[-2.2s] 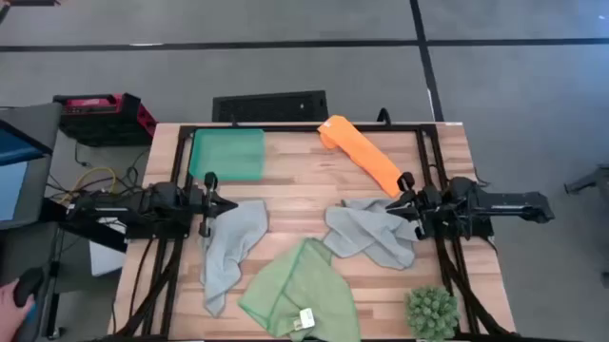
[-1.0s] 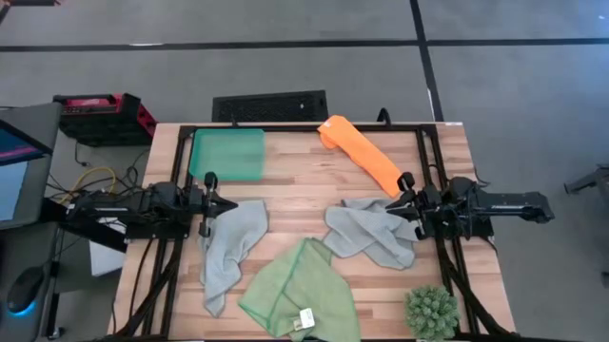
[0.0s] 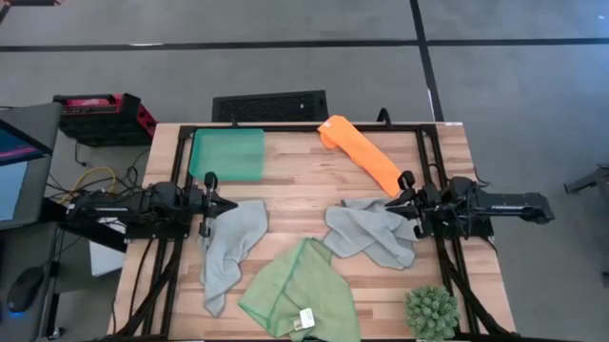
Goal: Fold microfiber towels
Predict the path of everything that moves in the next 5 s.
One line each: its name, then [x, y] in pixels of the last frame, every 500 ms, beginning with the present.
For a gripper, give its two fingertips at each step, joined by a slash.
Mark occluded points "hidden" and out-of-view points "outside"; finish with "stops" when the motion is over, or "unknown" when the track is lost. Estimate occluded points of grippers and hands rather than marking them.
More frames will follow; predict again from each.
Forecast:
robot's left gripper: [239, 206]/[239, 206] [234, 200]/[234, 200] [242, 196]/[242, 196] [252, 209]/[252, 209] [258, 220]/[258, 220] [259, 265]/[259, 265] [261, 285]/[261, 291] [266, 305]/[265, 312] [266, 312]/[264, 319] stops
robot's right gripper: [385, 209]/[384, 205] [390, 206]/[389, 201] [394, 198]/[394, 197] [380, 195]/[380, 195] [377, 200]/[377, 200] [380, 210]/[379, 210] stops

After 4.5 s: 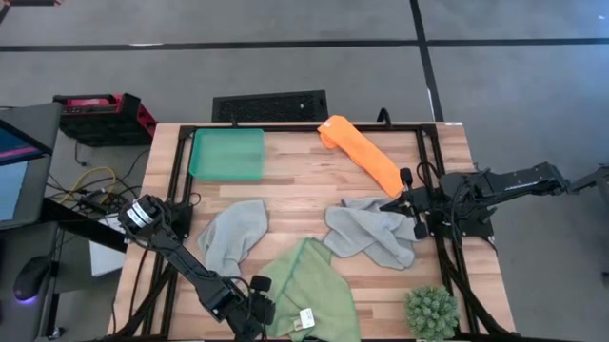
green microfiber towel: [304, 294] [304, 294] [304, 294] [304, 294] [304, 294] [304, 294] [304, 294] [307, 293] [313, 289] [316, 285] [315, 282]
robot's left gripper: [271, 313]/[268, 320] [270, 314]/[267, 322] [268, 320]/[267, 321] [268, 317]/[267, 322] [268, 318]/[267, 323] [266, 321]/[265, 325] [264, 315]/[263, 316] [266, 274]/[266, 274] [273, 243]/[273, 243] [285, 225]/[285, 225] [297, 215]/[297, 215]
robot's right gripper: [380, 210]/[380, 210] [380, 211]/[380, 210] [380, 211]/[380, 210] [380, 210]/[380, 210] [380, 211]/[380, 210] [380, 211]/[380, 210] [380, 211]/[380, 210] [372, 216]/[372, 215] [349, 222]/[348, 218] [335, 229]/[333, 221] [318, 236]/[316, 226]

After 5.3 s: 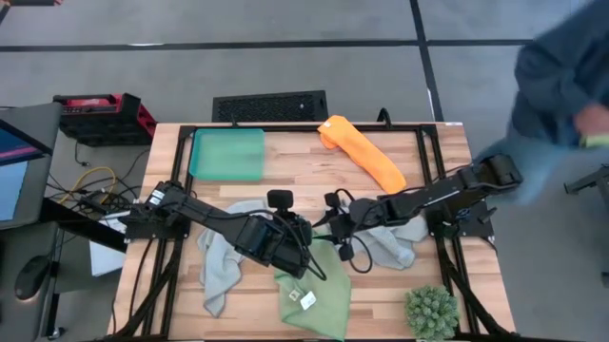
green microfiber towel: [315, 281] [313, 276] [305, 269] [298, 258] [288, 237] [288, 232] [299, 224] [314, 214] [303, 199] [296, 174] [302, 192]
robot's left gripper: [298, 216]/[298, 216] [297, 216]/[297, 216] [295, 211]/[295, 211] [291, 202]/[291, 202] [281, 189]/[281, 189] [277, 180]/[277, 180] [278, 183]/[278, 183] [276, 195]/[276, 195] [242, 169]/[242, 169] [231, 133]/[231, 133] [245, 175]/[245, 175]
robot's right gripper: [313, 238]/[310, 228] [314, 239]/[312, 231] [319, 240]/[316, 232] [321, 240]/[319, 233] [322, 240]/[320, 233] [326, 240]/[324, 233] [336, 222]/[336, 221] [351, 200]/[351, 200] [353, 181]/[353, 181] [353, 138]/[353, 138] [365, 179]/[365, 179]

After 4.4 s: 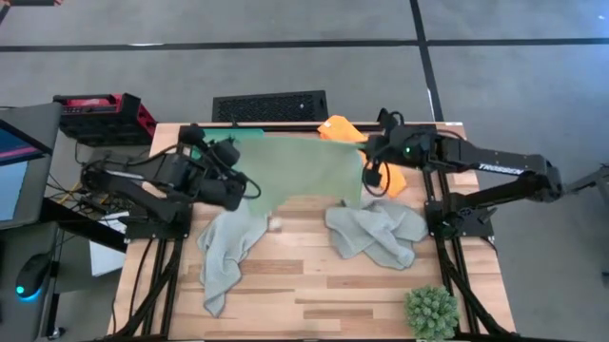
green microfiber towel: [295, 170] [301, 189] [306, 207] [312, 226] [313, 225] [312, 222] [310, 217] [309, 215] [309, 212] stops
robot's left gripper: [232, 138]/[232, 138] [243, 163]/[243, 163] [245, 218]/[245, 218] [246, 263]/[246, 263] [252, 269]/[252, 269] [253, 236]/[253, 236] [257, 216]/[257, 216] [258, 205]/[258, 205] [259, 199]/[259, 199] [263, 192]/[266, 196] [265, 206]/[267, 213]
robot's right gripper: [352, 145]/[353, 145] [360, 168]/[360, 168] [366, 221]/[366, 221] [368, 262]/[368, 262] [371, 263]/[371, 262] [366, 232]/[366, 231] [366, 207]/[366, 207] [366, 202]/[366, 201] [365, 196]/[365, 195] [360, 196]/[360, 191] [355, 202]/[356, 192]

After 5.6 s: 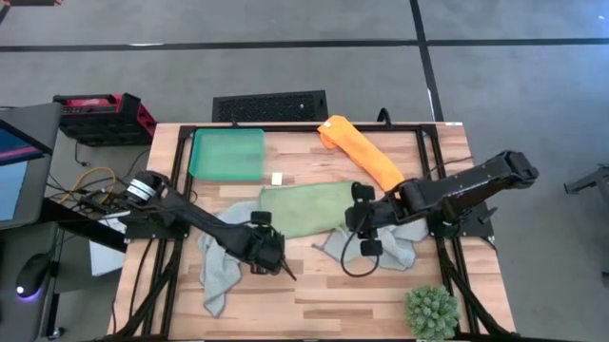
green microfiber towel: [308, 210] [308, 208] [308, 207] [301, 207] [295, 209] [305, 209] [315, 209] stops
robot's left gripper: [270, 237]/[270, 244] [272, 232]/[271, 239] [267, 232]/[267, 233] [250, 216]/[250, 216] [256, 213]/[256, 213] [306, 201]/[306, 201] [326, 200]/[326, 200] [333, 202]/[333, 203] [336, 205]/[336, 211] [334, 203]/[333, 216] [311, 206]/[310, 218]

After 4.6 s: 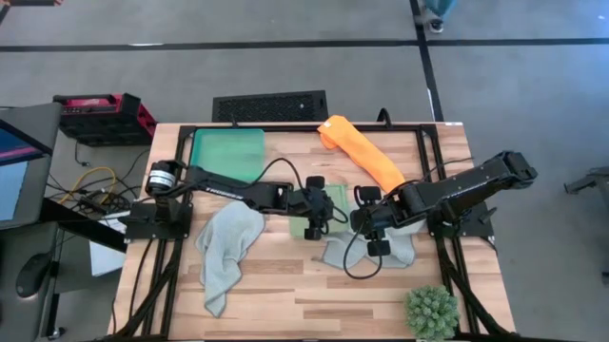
robot's left gripper: [334, 205]/[333, 217] [303, 211]/[302, 223] [296, 233]/[295, 245] [299, 230]/[298, 241] [299, 231]/[297, 243] [299, 230]/[297, 241] [298, 226]/[297, 237] [297, 227]/[297, 238] [296, 229]/[296, 233] [295, 227]/[295, 228] [287, 217]/[287, 217]
robot's right gripper: [359, 231]/[358, 220] [358, 231]/[357, 221] [347, 237]/[345, 227] [347, 233]/[345, 223] [345, 234]/[342, 222] [344, 237]/[340, 224] [346, 234]/[342, 223] [344, 230]/[341, 221] [342, 228]/[341, 223] [339, 226]/[338, 225] [331, 222]/[331, 221]

